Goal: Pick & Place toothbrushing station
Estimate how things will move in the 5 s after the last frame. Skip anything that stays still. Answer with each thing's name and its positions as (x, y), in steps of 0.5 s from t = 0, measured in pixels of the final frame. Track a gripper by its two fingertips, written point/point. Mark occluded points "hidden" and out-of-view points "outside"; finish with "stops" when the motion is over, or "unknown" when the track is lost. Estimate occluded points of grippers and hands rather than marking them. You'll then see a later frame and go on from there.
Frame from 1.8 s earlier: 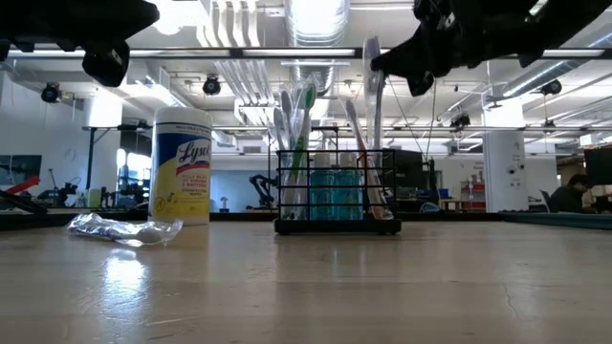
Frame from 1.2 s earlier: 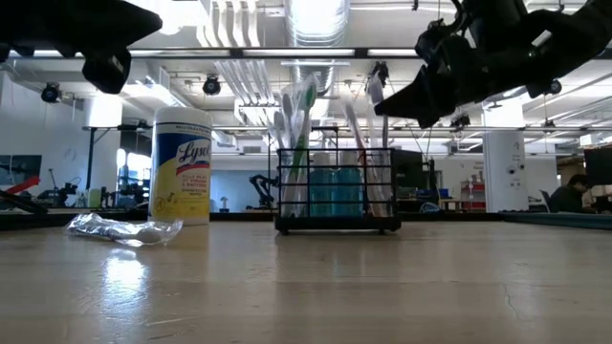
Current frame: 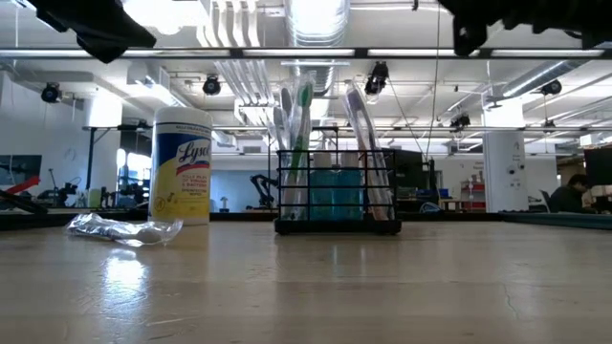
wrapped dark purple and white toothbrush: (122, 230) (122, 230) (122, 230) (122, 230) (103, 229) (111, 210) (174, 150) (239, 68) (295, 4) (318, 9) (343, 13)
robot's left gripper: (155, 39)/(154, 37) (153, 79)/(148, 78) (131, 148)/(94, 152) (140, 200)/(107, 209) (120, 245)/(90, 255) (121, 246)/(117, 248) (212, 91)/(211, 90) outside outside outside outside
robot's right gripper: outside (477, 18)/(477, 18) (482, 40)/(481, 41) (482, 37)/(481, 37) (482, 36)/(481, 37) (482, 36)/(481, 37) (482, 31)/(481, 32) outside outside outside outside

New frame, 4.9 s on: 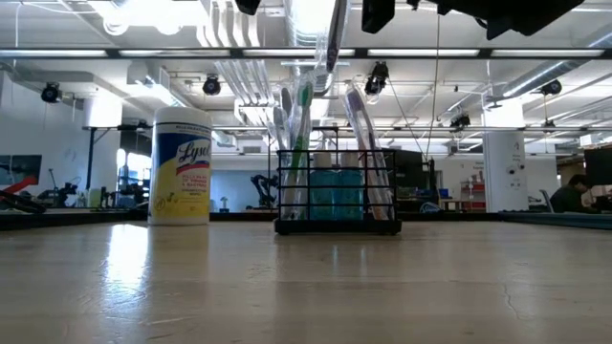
wrapped dark purple and white toothbrush: (337, 13) (369, 9) (402, 5) (430, 8) (451, 22) (472, 37) (467, 51) (423, 63) (392, 95) (382, 138) (378, 145)
robot's left gripper: outside outside outside outside (154, 5)/(154, 5) (156, 9)/(155, 7) (172, 41)/(172, 39) (173, 42)/(172, 41) (173, 43)/(172, 42) (174, 48)/(174, 47) (176, 57)/(175, 56)
robot's right gripper: outside outside outside outside outside (505, 18)/(503, 19) (464, 10)/(463, 11) (407, 8)/(407, 9) (384, 65)/(384, 66) (369, 118)/(369, 118) (364, 125)/(364, 127)

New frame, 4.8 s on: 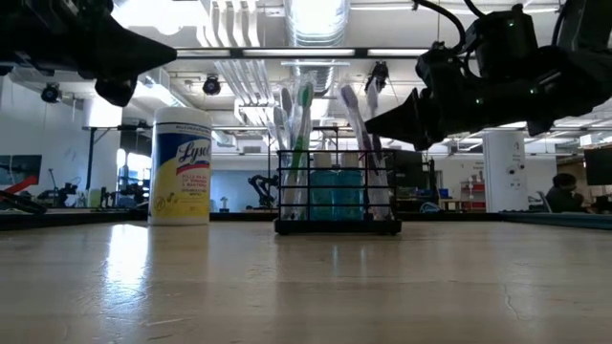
wrapped dark purple and white toothbrush: (377, 148) (380, 140) (387, 145) stops
robot's left gripper: (175, 52)/(175, 51) (175, 65)/(175, 64) (175, 64)/(175, 63) (175, 63)/(175, 62) (165, 53)/(164, 51) (270, 10)/(270, 8) outside outside outside (488, 297)/(556, 324) (463, 302)/(468, 305)
robot's right gripper: (363, 129)/(363, 130) (368, 97)/(368, 104) (380, 94)/(380, 104) (354, 74)/(354, 82) outside/(413, 6) (467, 29)/(466, 30) (471, 40)/(470, 40) (480, 31)/(479, 31) stops

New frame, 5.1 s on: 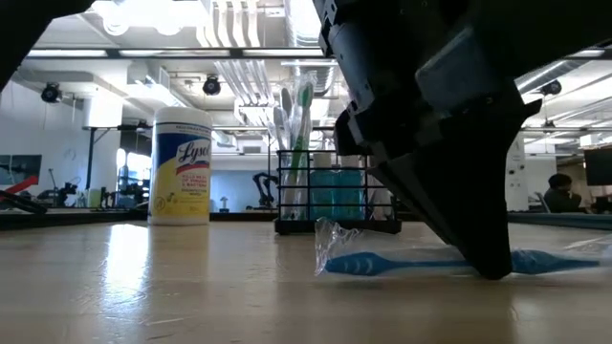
wrapped blue toothbrush: (483, 260) hidden hidden (166, 10) (193, 8) (218, 6) (228, 7) (235, 11) (247, 17) stops
robot's left gripper: (469, 288)/(474, 291) outside outside outside outside outside outside outside outside outside outside
robot's right gripper: (482, 31)/(482, 32) (483, 31)/(483, 32) (467, 4)/(467, 5) outside outside outside outside outside outside outside outside

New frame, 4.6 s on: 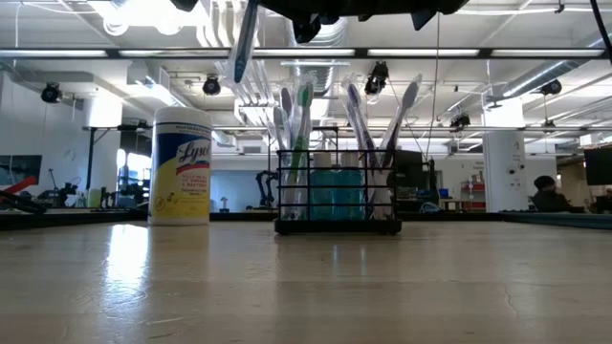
wrapped blue toothbrush: (250, 19) (249, 20) (249, 20) (246, 22) (241, 26) (236, 29) (262, 57) (290, 104) (292, 150) (292, 157) (290, 158)
robot's left gripper: outside outside outside outside outside outside (258, 35)/(258, 34) (308, 77)/(309, 76) (310, 123)/(310, 123) (308, 130)/(308, 130) (305, 103)/(306, 100)
robot's right gripper: outside outside outside outside outside outside outside (450, 15)/(449, 15) stops

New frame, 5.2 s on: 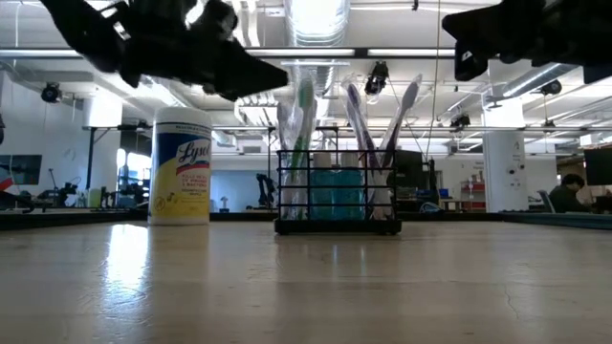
robot's left gripper: (291, 83)/(291, 78) (201, 28)/(200, 27) (167, 34)/(167, 34) (160, 83)/(160, 83) (156, 87)/(155, 85) (155, 97)/(154, 96) stops
robot's right gripper: (444, 21)/(443, 21) (458, 37)/(458, 38) (477, 42)/(477, 42) (473, 75)/(473, 75) (474, 79)/(474, 79) stops

